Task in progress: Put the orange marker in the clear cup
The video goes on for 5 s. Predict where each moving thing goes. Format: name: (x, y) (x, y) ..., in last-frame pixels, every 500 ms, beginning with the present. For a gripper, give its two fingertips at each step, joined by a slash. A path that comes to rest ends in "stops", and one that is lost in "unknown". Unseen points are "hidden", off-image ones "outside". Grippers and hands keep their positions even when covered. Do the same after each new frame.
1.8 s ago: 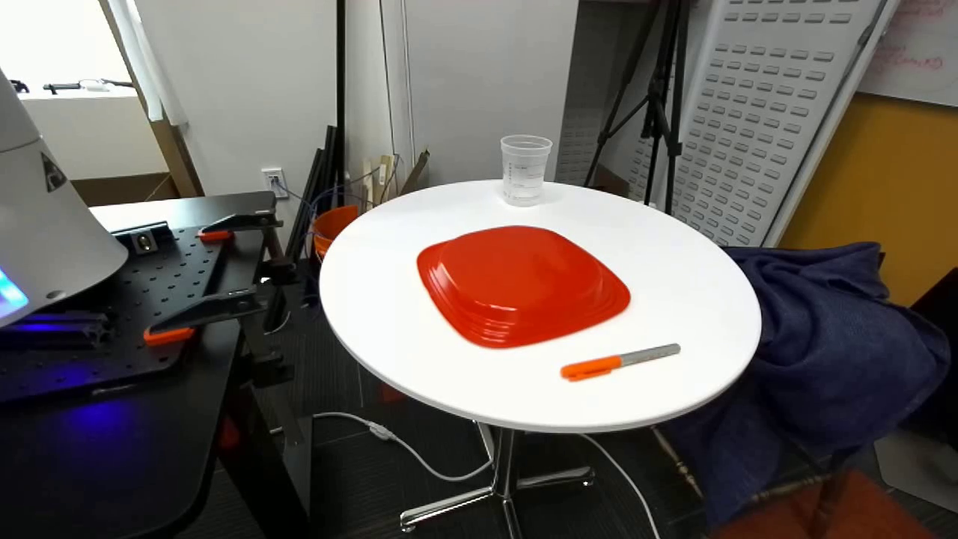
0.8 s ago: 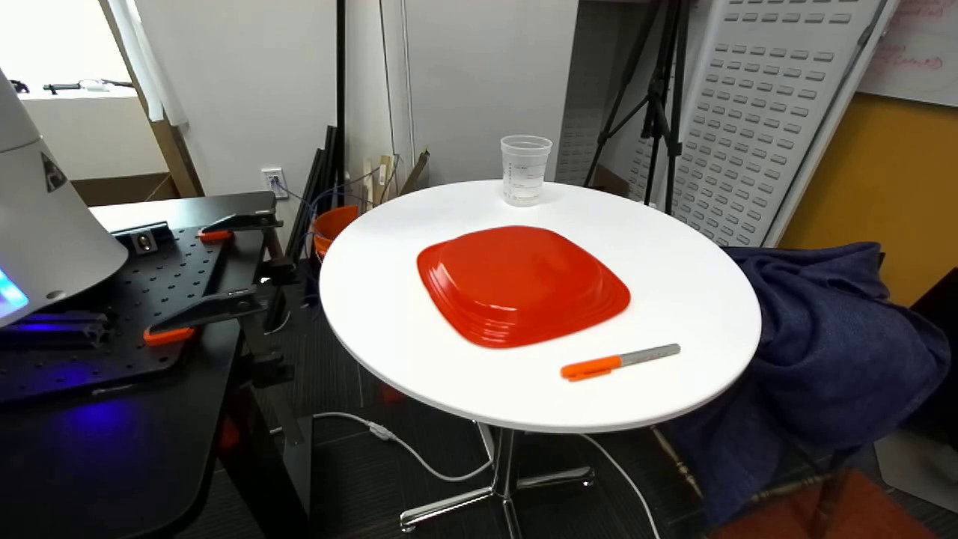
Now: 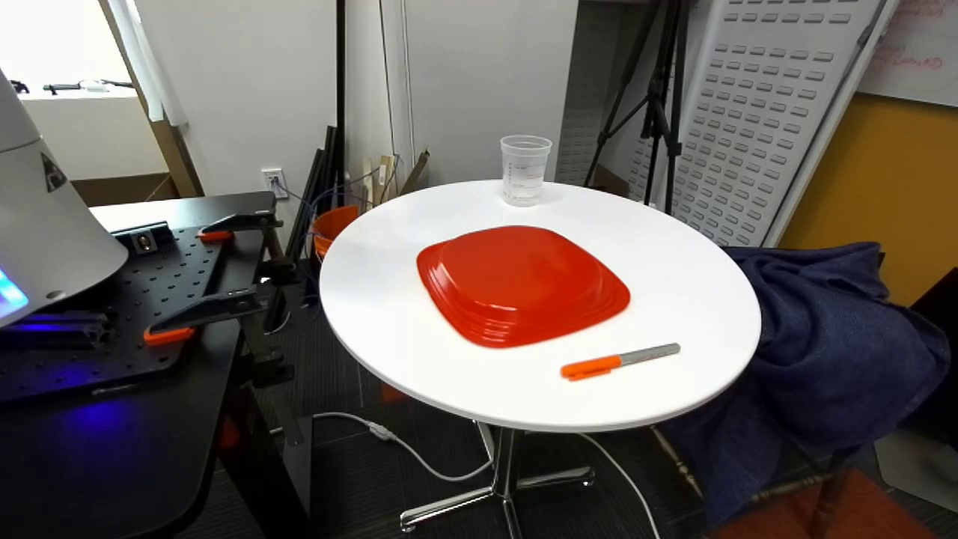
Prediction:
gripper: outside outside outside outside outside outside (586, 65)/(517, 61) (591, 92)/(522, 83) (608, 118)/(540, 103) (649, 198)/(580, 168) (669, 259)/(600, 217)

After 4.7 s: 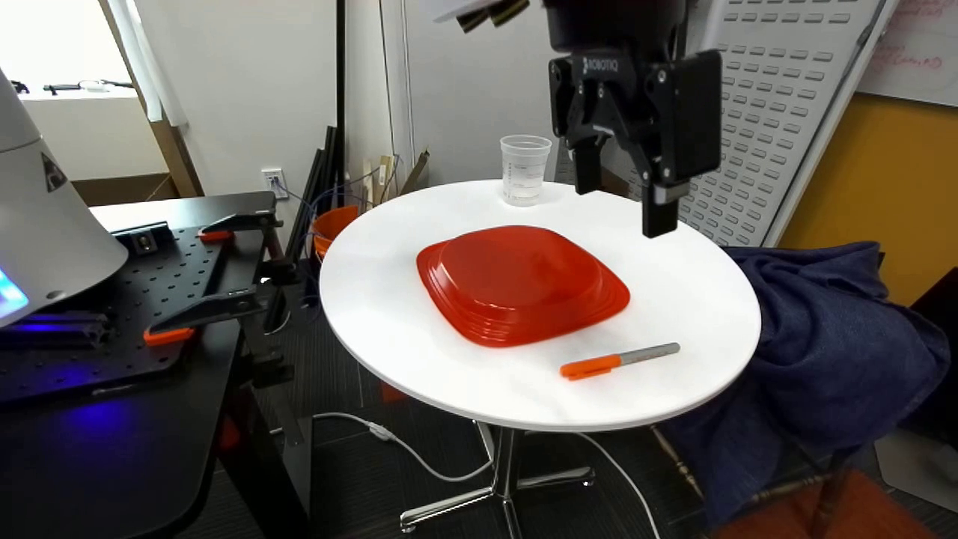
gripper: (660, 228)/(591, 192) (670, 281)/(604, 235) (659, 313)/(599, 263) (656, 332)/(597, 280) (662, 349)/(601, 296) (660, 360)/(601, 306) (661, 369)/(603, 314) (661, 376)/(605, 321) (658, 380)/(607, 328) (663, 385)/(614, 331) (662, 389)/(623, 344)

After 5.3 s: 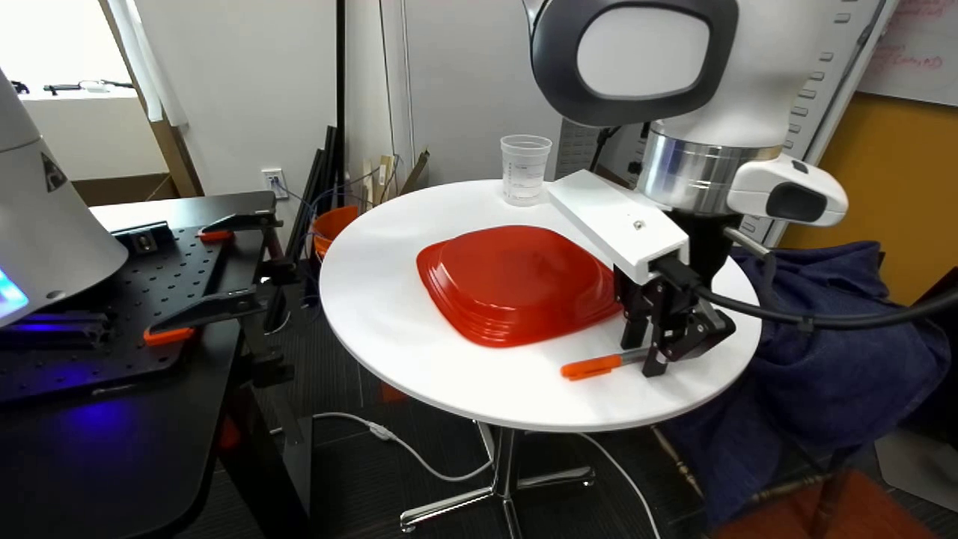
orange-capped marker: (620, 361) (621, 361) (628, 356) (635, 328) (630, 279) (599, 228) (576, 185) (557, 169) (549, 163) (542, 157) (529, 142)
gripper: (655, 375)/(632, 349) (648, 366)/(641, 358) (657, 365)/(650, 356) (675, 342)/(667, 334) (668, 286)/(660, 280) (633, 232)/(625, 228) (608, 189)/(600, 187) (583, 171)/(577, 169) (561, 159)/(556, 157) (561, 159)/(555, 158) (555, 145)/(549, 144)

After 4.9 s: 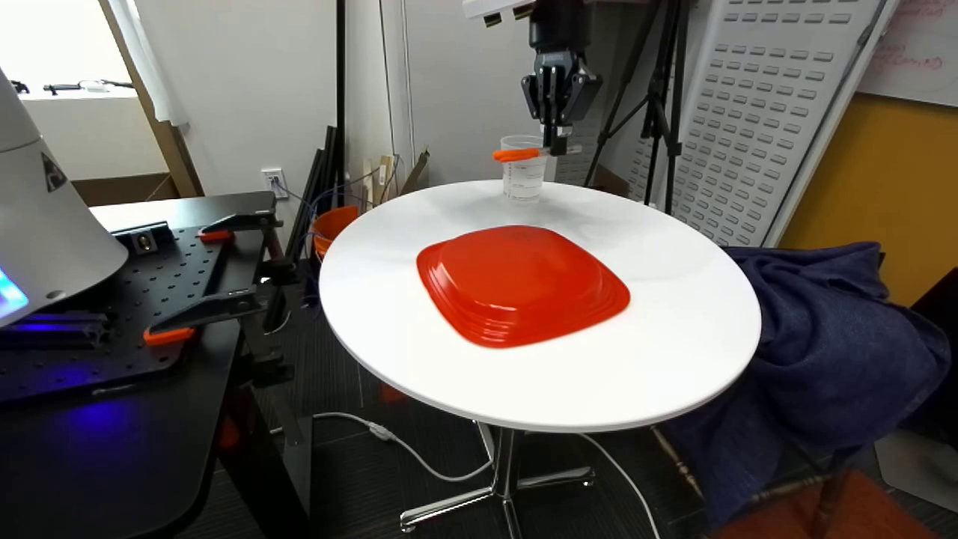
orange-capped marker: (536, 153) (513, 114) (509, 91) (517, 92) (525, 93) (535, 98) (537, 99) (533, 97) (529, 95) (525, 96) (522, 98)
gripper: (559, 155)/(553, 154) (533, 114)/(527, 113) (529, 89)/(523, 89) (532, 90)/(527, 90) (540, 85)/(534, 85) (549, 86)/(543, 88) (542, 95)/(536, 96) (537, 90)/(531, 91) (537, 84)/(532, 85) (532, 82)/(526, 83) (529, 84)/(523, 84)

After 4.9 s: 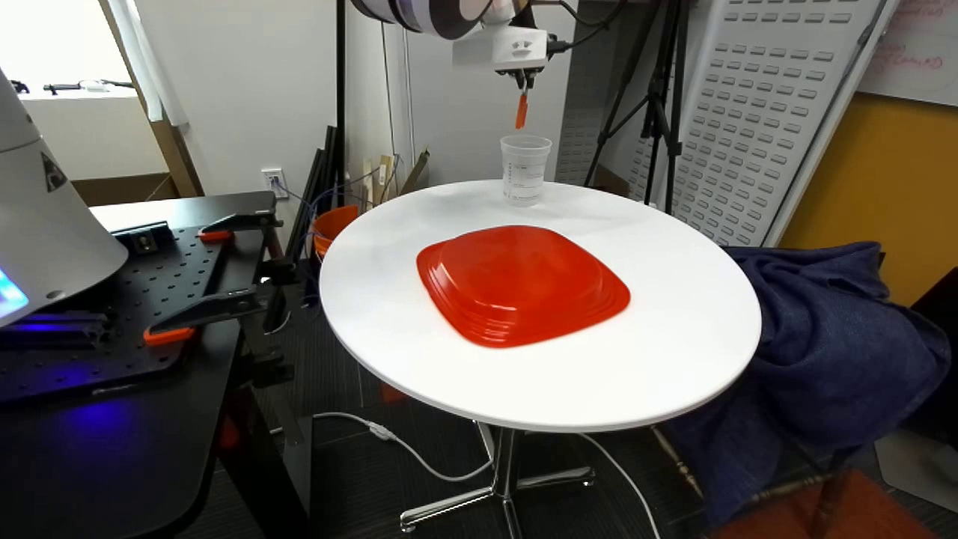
orange-capped marker: (524, 97) (518, 100) (517, 106) (517, 113) (516, 120) (527, 169) stops
gripper: (530, 83)/(524, 84) (524, 85)/(518, 85) (517, 85)/(510, 86) (518, 84)/(511, 86) (523, 84)/(509, 86) (535, 80)/(495, 85) (540, 73)/(492, 80) (562, 65)/(511, 69) (588, 48)/(535, 52) (598, 51)/(547, 53) (611, 38)/(564, 44)

